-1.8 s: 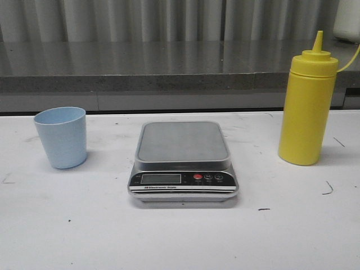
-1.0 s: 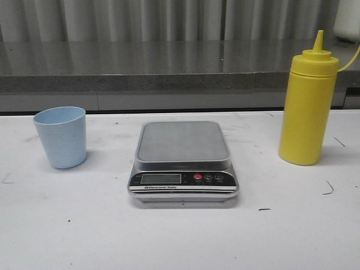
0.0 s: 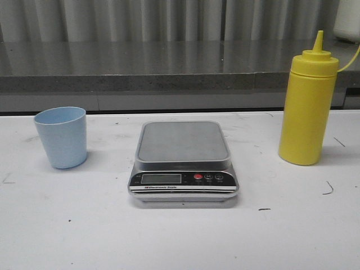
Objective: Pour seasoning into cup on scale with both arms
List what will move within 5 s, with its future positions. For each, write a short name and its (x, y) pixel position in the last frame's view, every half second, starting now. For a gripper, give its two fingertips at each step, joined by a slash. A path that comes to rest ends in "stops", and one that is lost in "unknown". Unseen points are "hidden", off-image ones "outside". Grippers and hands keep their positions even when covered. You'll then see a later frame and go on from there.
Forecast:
light blue plastic cup: (62, 137) (62, 137) (62, 137) (62, 137) (62, 137) (71, 117) (139, 84) (178, 95) (179, 108) (177, 111) (175, 113)
robot's left gripper: outside outside outside (14, 106)/(45, 108) (36, 135)/(60, 137) (54, 121)/(55, 121) (128, 43)/(130, 43) (171, 89)/(173, 89) (169, 95)/(170, 95) (163, 95)/(176, 95) (153, 48)/(177, 45)

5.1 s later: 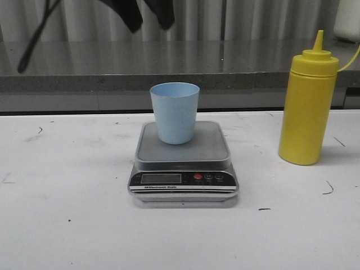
robot's left gripper: (144, 19)/(170, 15) outside outside outside outside stops
robot's right gripper: outside outside outside outside outside outside outside (332, 97)/outside (303, 112)/(345, 107) (286, 114)/(323, 110) (280, 116)/(310, 113)

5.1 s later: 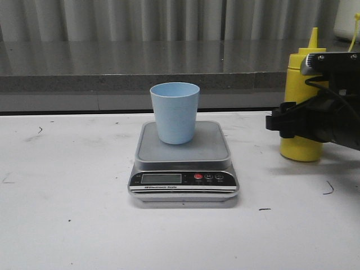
yellow squeeze bottle: (307, 103) (307, 68) (257, 35) (259, 30) (255, 21) (260, 30) (281, 15) (301, 1) (335, 28) (308, 63) (303, 85)
robot's right gripper: (279, 116)/(309, 113) (285, 93)/(310, 75) (250, 65)/(259, 40) (266, 50)/(257, 21) (259, 26)/outside (262, 41)/(243, 16) (258, 46)/(247, 16) (272, 13)/outside (305, 50)/(339, 39) (279, 85)/(307, 76) (274, 103)/(300, 97)

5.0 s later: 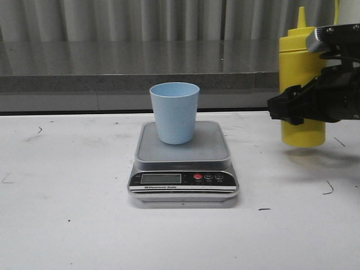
yellow squeeze bottle: (303, 86) (299, 97) (300, 103) (304, 104) (307, 105) stops
robot's right gripper: (275, 103)/(300, 97) (270, 118)/(295, 110) (271, 112)/(300, 104) (294, 147)/(328, 141) (317, 138)/(356, 133) outside outside outside outside outside outside

